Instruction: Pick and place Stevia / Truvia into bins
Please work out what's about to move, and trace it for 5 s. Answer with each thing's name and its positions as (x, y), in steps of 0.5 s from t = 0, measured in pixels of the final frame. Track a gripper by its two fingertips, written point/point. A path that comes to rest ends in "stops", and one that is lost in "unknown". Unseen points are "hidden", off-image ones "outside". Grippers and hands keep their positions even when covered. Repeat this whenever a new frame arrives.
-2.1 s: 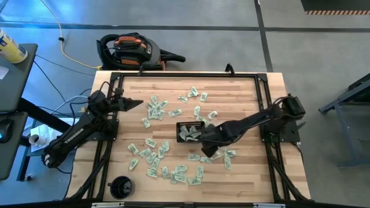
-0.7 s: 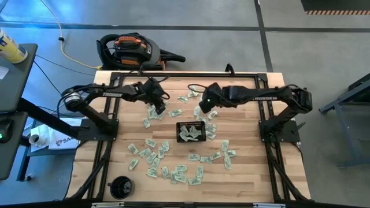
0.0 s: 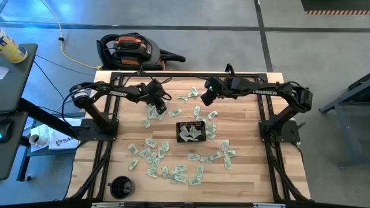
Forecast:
robot's left gripper: (163, 102)/(166, 106) (168, 104)/(168, 105) (186, 100)/(186, 100) (189, 126)/(189, 127) (186, 123)/(186, 130) (176, 106)/(177, 112) (175, 108)/(177, 114) (171, 110)/(173, 114) stops
robot's right gripper: (209, 93)/(214, 89) (209, 92)/(214, 88) (211, 88)/(215, 85) (216, 96)/(220, 93) (214, 101)/(219, 99) (218, 98)/(222, 96) (220, 96)/(224, 93) (221, 93)/(226, 90) (221, 93)/(226, 91) stops

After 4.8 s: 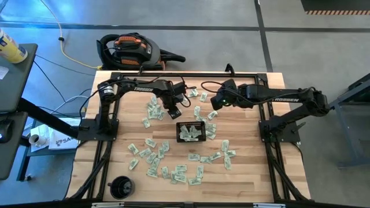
robot's left gripper: (172, 110)/(174, 114) (172, 111)/(173, 112) (173, 103)/(174, 103) (177, 103)/(178, 106) (177, 101)/(180, 107) (176, 101)/(178, 106) (177, 104)/(178, 107) (178, 105)/(178, 105) (188, 115)/(188, 116) (185, 130)/(185, 132) (185, 122)/(185, 130)
robot's right gripper: (220, 95)/(224, 93) (220, 95)/(225, 93) (220, 94)/(225, 92) (220, 94)/(225, 92) (220, 96)/(225, 94) (220, 96)/(225, 94) (220, 96)/(224, 95) (220, 97)/(225, 95) (222, 98)/(227, 96) (223, 100)/(228, 97) (224, 103)/(228, 101)

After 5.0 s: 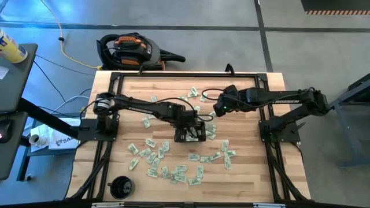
robot's left gripper: (185, 122)/(185, 130) (172, 107)/(175, 113) (171, 105)/(176, 110) (170, 108)/(171, 110) (181, 113)/(181, 114) (188, 130)/(188, 131) (190, 134)/(190, 135) (188, 131)/(188, 138) (181, 108)/(181, 115) (170, 100)/(172, 106) (164, 94)/(168, 99)
robot's right gripper: (224, 103)/(228, 101) (225, 105)/(230, 103) (224, 101)/(229, 99) (225, 100)/(229, 98) (234, 108)/(239, 105) (238, 110)/(243, 108) (237, 111)/(242, 108) (238, 109)/(242, 106) (222, 123)/(226, 120) (219, 119)/(220, 115) (214, 118)/(213, 114)

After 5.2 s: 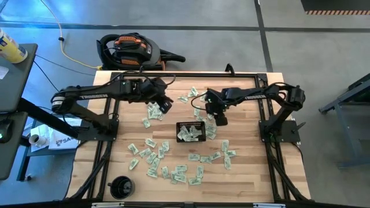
green sweetener packet: (212, 115) (212, 115) hidden hidden hidden (191, 128) stops
robot's left gripper: (165, 93)/(169, 98) (164, 90)/(169, 94) (164, 91)/(168, 96) (162, 93)/(165, 99) (152, 99)/(155, 105) (156, 107)/(159, 112) (158, 115)/(162, 118) (161, 113)/(163, 116) (165, 117)/(166, 118) (178, 109)/(178, 109) (189, 126)/(189, 126)
robot's right gripper: (213, 117)/(212, 111) (214, 120)/(212, 111) (213, 120)/(212, 114) (209, 111)/(209, 111) (194, 129)/(196, 125) (206, 119)/(211, 113) (207, 116)/(212, 111) (207, 116)/(213, 110) (208, 115)/(213, 110) (209, 115)/(214, 110) (234, 105)/(240, 102)

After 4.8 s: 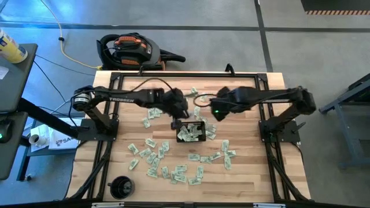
green sweetener packet: (225, 145) hidden hidden hidden hidden hidden hidden hidden (194, 132) stops
robot's left gripper: (187, 119)/(187, 119) (184, 135)/(184, 137) (181, 125)/(181, 132) (171, 112)/(172, 120) (156, 109)/(158, 116) (143, 118)/(146, 123) (141, 121)/(146, 125) (143, 122)/(150, 125) (145, 118)/(146, 119) (144, 111)/(144, 111) (180, 114)/(180, 114)
robot's right gripper: (225, 106)/(231, 102) (233, 115)/(239, 112) (228, 144)/(233, 140) (222, 150)/(230, 147) (217, 140)/(218, 140) (195, 134)/(196, 133) (198, 128)/(204, 123) (203, 126)/(212, 120) (208, 122)/(215, 115) (221, 121)/(227, 114) (229, 134)/(236, 131)

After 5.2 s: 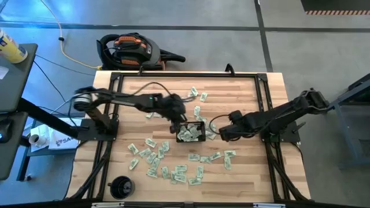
robot's left gripper: (185, 122)/(185, 123) (181, 121)/(182, 126) (166, 93)/(168, 98) (154, 102)/(158, 105) (155, 100)/(158, 103) stops
robot's right gripper: (229, 130)/(237, 127) (227, 121)/(234, 118) (222, 115)/(229, 113) (207, 102)/(213, 102) (202, 97)/(206, 96) (201, 100)/(204, 100) (199, 100)/(200, 100) (200, 98)/(207, 97) (199, 103)/(206, 101) (198, 104)/(205, 103) (205, 107)/(207, 106)

